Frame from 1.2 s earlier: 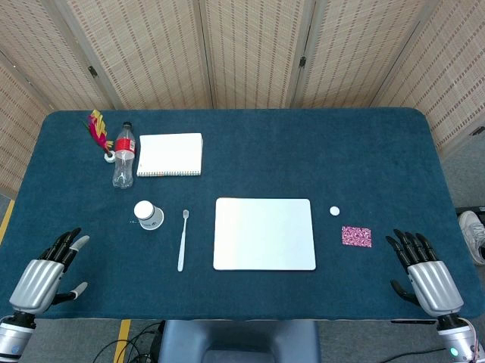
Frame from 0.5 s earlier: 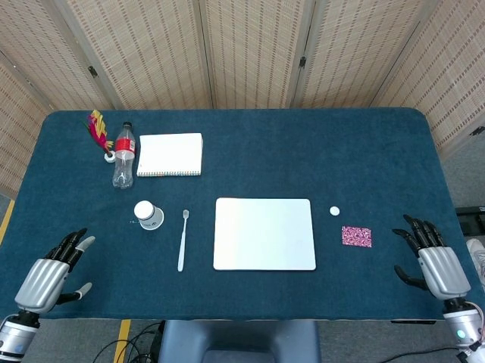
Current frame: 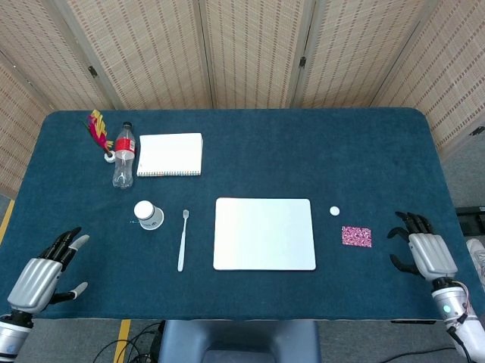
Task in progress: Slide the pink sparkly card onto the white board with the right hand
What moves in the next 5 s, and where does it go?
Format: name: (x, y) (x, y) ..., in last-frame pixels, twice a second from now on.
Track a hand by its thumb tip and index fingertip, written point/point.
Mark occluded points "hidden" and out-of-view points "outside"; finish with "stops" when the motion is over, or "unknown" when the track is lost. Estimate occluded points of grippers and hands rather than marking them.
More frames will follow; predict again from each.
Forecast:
pink sparkly card: (356, 237) (356, 237) (356, 237) (356, 237) (356, 237) (354, 234) (343, 232) (312, 229) (290, 227) (286, 225) (286, 225)
left robot hand: (86, 284)/(88, 237) (87, 284)/(90, 237) (85, 284)/(88, 236) (85, 284)/(88, 236) (86, 284)/(89, 237) (85, 282)/(87, 234) (84, 282)/(86, 234) (80, 281)/(80, 232) (75, 279)/(73, 230) (75, 278)/(73, 229) (78, 276)/(78, 229)
right robot hand: (391, 256)/(388, 237) (378, 251)/(376, 225) (366, 247)/(363, 222) (361, 247)/(357, 222) (361, 246)/(357, 222) (359, 244)/(355, 224) (350, 240)/(346, 221) (320, 236)/(315, 218) (300, 237)/(290, 207) (316, 231)/(307, 196) (333, 224)/(327, 197)

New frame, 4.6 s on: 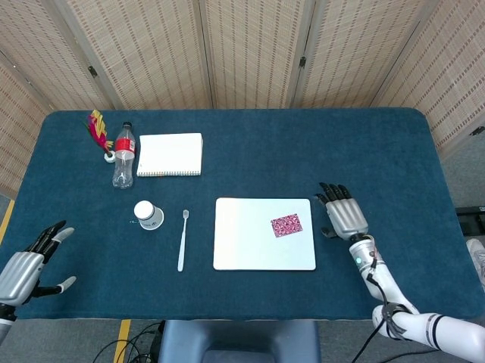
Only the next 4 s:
small white round magnet: hidden (334, 211) (334, 211) (334, 211) (334, 211) (330, 210) (310, 218) (292, 223) (289, 224)
right robot hand: (322, 229)/(314, 195) (336, 222)/(330, 198) (338, 219)/(333, 200) (335, 218)/(331, 202) (336, 217)/(333, 203) (331, 216)/(328, 202) (311, 224)/(307, 209) (295, 229)/(288, 210) (308, 229)/(298, 196)

